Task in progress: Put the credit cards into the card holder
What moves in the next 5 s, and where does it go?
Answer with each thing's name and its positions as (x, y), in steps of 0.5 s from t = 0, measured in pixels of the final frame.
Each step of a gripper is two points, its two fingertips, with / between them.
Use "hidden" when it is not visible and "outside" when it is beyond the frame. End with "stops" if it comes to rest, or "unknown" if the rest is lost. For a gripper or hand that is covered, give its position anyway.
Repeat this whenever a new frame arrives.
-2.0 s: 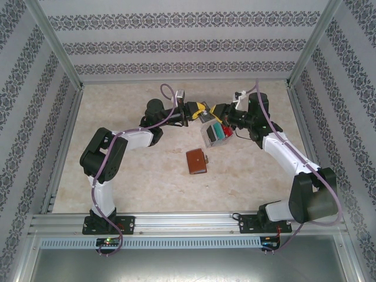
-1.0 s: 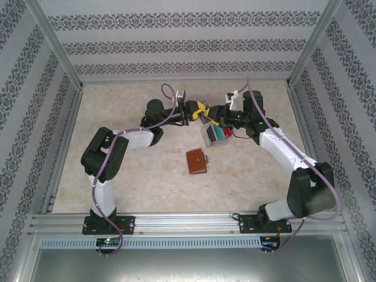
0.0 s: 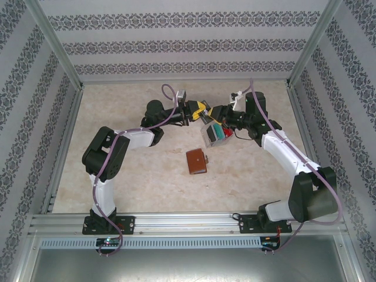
black VIP credit card: (206, 112) (206, 113) (207, 113) (209, 113) (209, 112) (207, 113) (208, 115) (209, 116) (210, 117) (211, 119) (212, 121)
robot's right gripper: (209, 114)/(212, 117) (212, 114)/(214, 116) (215, 115)/(216, 116) (215, 114)/(218, 116) (210, 113)/(215, 118) (208, 115)/(211, 118) (211, 119)/(213, 121) (212, 122)/(215, 125) (214, 123)/(216, 125) (213, 122)/(218, 127) (213, 120)/(214, 121)

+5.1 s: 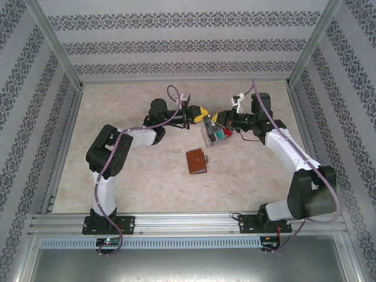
robot's left gripper: (207, 113)/(207, 113) (208, 120)/(208, 114) (211, 122)/(212, 121) (212, 121)/(212, 121) (212, 121)/(212, 121) (212, 121)/(212, 121) (212, 121)/(212, 121) (212, 121)/(212, 120) (211, 121)/(211, 119) (210, 123)/(210, 120) (202, 126)/(203, 121)
robot's right gripper: (213, 120)/(214, 120) (217, 120)/(217, 120) (218, 115)/(218, 115) (221, 114)/(223, 116) (222, 115)/(223, 116) (224, 115)/(224, 116) (224, 116)/(224, 116) (225, 117)/(225, 117) (228, 115)/(228, 115) (227, 117)/(227, 117) (219, 123)/(219, 123)

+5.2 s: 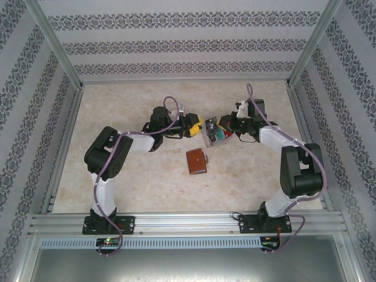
black VIP credit card: (212, 126) (211, 128) (210, 130) (210, 129) (211, 127) (211, 125) (210, 124) (210, 124) (209, 123) (207, 134) (204, 151)
robot's left gripper: (201, 127)/(203, 121) (199, 135)/(202, 127) (203, 132)/(205, 125) (206, 136)/(208, 128) (207, 134)/(208, 129) (208, 127)/(208, 124) (208, 128)/(209, 121) (208, 122)/(209, 121) (209, 120)/(209, 119) (203, 130)/(204, 123) (182, 145)/(190, 139)
robot's right gripper: (217, 123)/(217, 123) (216, 125)/(216, 125) (215, 125)/(215, 125) (214, 128)/(214, 128) (214, 127)/(214, 127) (214, 119)/(214, 119) (214, 121)/(214, 121) (215, 122)/(215, 122) (212, 120)/(214, 122) (214, 124)/(214, 124) (209, 156)/(209, 156)

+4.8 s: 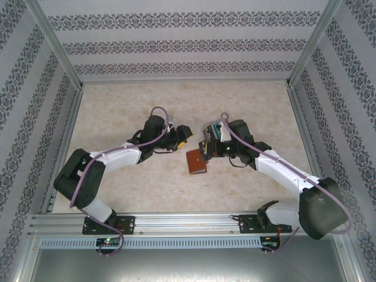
black VIP credit card: (204, 150) (204, 153) (204, 156) (199, 155) (194, 154) (190, 153) (191, 154) (193, 159) (195, 160) (197, 160) (198, 159)
brown leather card holder: (197, 161) (196, 161) (196, 161) (193, 162) (190, 163) (187, 163) (188, 163) (185, 166) stops
robot's left gripper: (187, 141)/(193, 134) (181, 154)/(190, 148) (180, 156)/(191, 149) (179, 155)/(192, 147) (180, 155)/(189, 149) (181, 155)/(186, 152) (180, 152)/(181, 152) (169, 158)/(169, 158) (166, 163)/(166, 162) stops
robot's right gripper: (207, 148)/(207, 148) (211, 156)/(211, 156) (205, 155)/(205, 155) (197, 149)/(197, 149) (191, 152)/(191, 152) (190, 151)/(190, 151) (191, 152)/(191, 152) (197, 159)/(197, 159) (200, 158)/(200, 158) (197, 160)/(197, 160) (202, 155)/(202, 155)

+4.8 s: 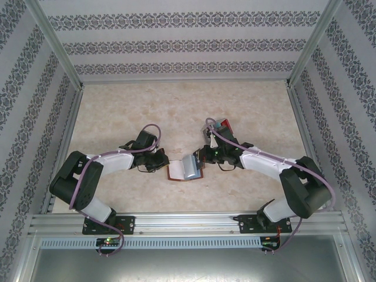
black VIP credit card: (198, 159) (198, 159) (199, 160) (199, 160) (200, 161) (201, 162) (201, 161) (201, 162) (198, 164) (189, 162) (183, 162)
robot's right gripper: (199, 157)/(199, 157) (201, 156)/(201, 156) (200, 158)/(200, 158) (201, 159)/(201, 159) (202, 160)/(202, 160) (200, 161)/(200, 161) (204, 157)/(204, 157) (202, 160)/(202, 160) (200, 162)/(200, 162) (192, 161)/(192, 161) (184, 159)/(184, 159)

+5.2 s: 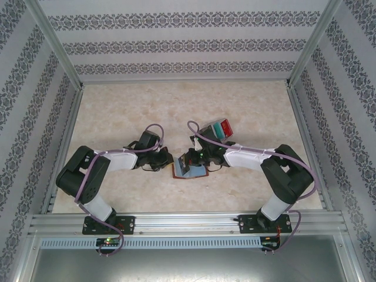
black VIP credit card: (184, 164) (187, 166) (187, 166) (190, 164) (197, 162) (202, 157) (192, 163) (193, 165) (191, 164) stops
robot's left gripper: (173, 162)/(173, 162) (169, 163)/(175, 159) (176, 159)/(178, 159) (180, 165)/(181, 165) stops
robot's right gripper: (185, 162)/(185, 162) (189, 163)/(189, 163) (189, 163)/(189, 163) (192, 161)/(192, 161) (200, 159)/(200, 159) (203, 153)/(203, 153) (195, 162)/(195, 162) stops

